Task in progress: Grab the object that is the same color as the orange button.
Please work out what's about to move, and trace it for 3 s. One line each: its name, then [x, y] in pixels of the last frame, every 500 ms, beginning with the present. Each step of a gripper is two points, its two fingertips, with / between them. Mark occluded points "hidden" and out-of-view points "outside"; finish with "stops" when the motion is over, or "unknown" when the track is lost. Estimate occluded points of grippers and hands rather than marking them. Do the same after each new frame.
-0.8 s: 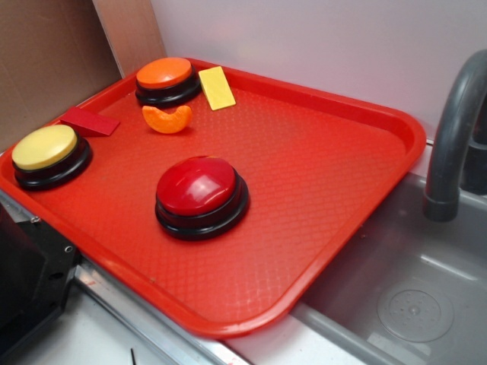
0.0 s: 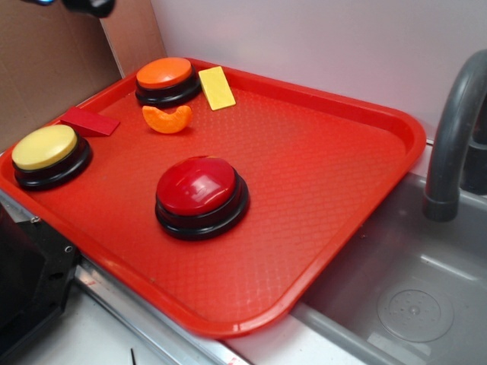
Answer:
orange toy fruit slice: [167, 120] [167, 120] [167, 120] [168, 119] [170, 119] [139, 78] [82, 1]
robot's right gripper: [58, 5]/[104, 13] [121, 25]/[155, 39] [132, 58]/[149, 80] [151, 98]/[168, 125] [166, 123]/[176, 142] [140, 89]/[154, 101] [101, 0]/[118, 5]

